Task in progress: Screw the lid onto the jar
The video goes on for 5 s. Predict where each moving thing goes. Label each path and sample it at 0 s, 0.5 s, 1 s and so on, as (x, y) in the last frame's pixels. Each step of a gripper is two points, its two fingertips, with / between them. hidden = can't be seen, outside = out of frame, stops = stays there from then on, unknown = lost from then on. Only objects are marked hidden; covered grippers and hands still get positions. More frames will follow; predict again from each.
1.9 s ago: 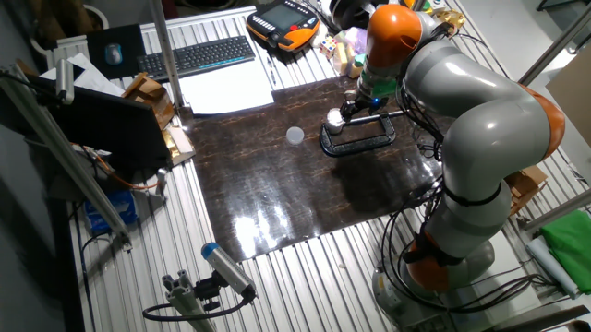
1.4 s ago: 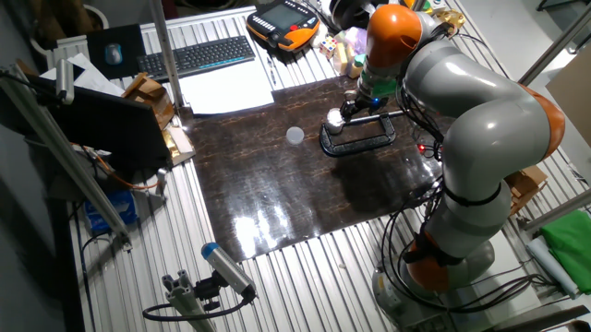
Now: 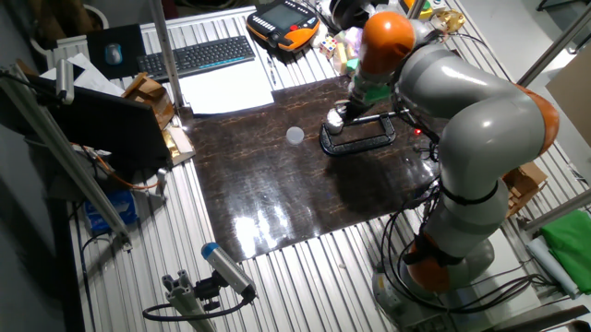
gripper: (347, 121)/(347, 121) (333, 126)/(333, 126) (326, 128)/(326, 128) (321, 129)/(321, 129) (317, 133)/(317, 133) (318, 133)/(318, 133) (318, 133)/(318, 133) (310, 133)/(316, 131) (298, 133)/(311, 129) (289, 136)/(307, 131) (285, 136)/(305, 131)

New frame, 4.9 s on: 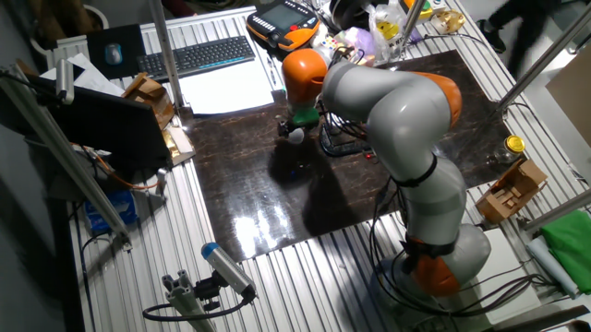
translucent white round lid: (295, 135) (295, 135) (295, 135) (295, 135) (295, 135) (295, 135) (295, 136) (296, 132) (299, 127) (306, 122) (316, 116)
gripper: (286, 136)/(305, 131) (284, 137)/(305, 132) (283, 137)/(305, 132) (283, 137)/(305, 132) (283, 137)/(304, 133) (283, 138)/(304, 133) (285, 138)/(302, 134) (285, 135)/(303, 130) (289, 129)/(307, 124) (292, 125)/(310, 121) (302, 118)/(320, 114)

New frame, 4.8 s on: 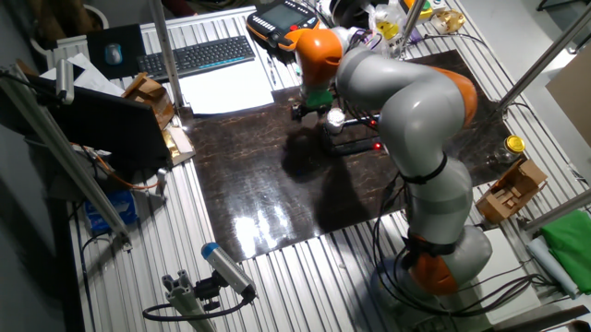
translucent white round lid: (311, 119) (321, 113) (327, 113) (333, 113) stops
gripper: (298, 121)/(316, 117) (310, 114)/(328, 110) (320, 113)/(337, 108) (325, 114)/(342, 109) (325, 114)/(343, 109) (324, 114)/(341, 109) (326, 113)/(343, 108) (327, 115)/(344, 110) stops

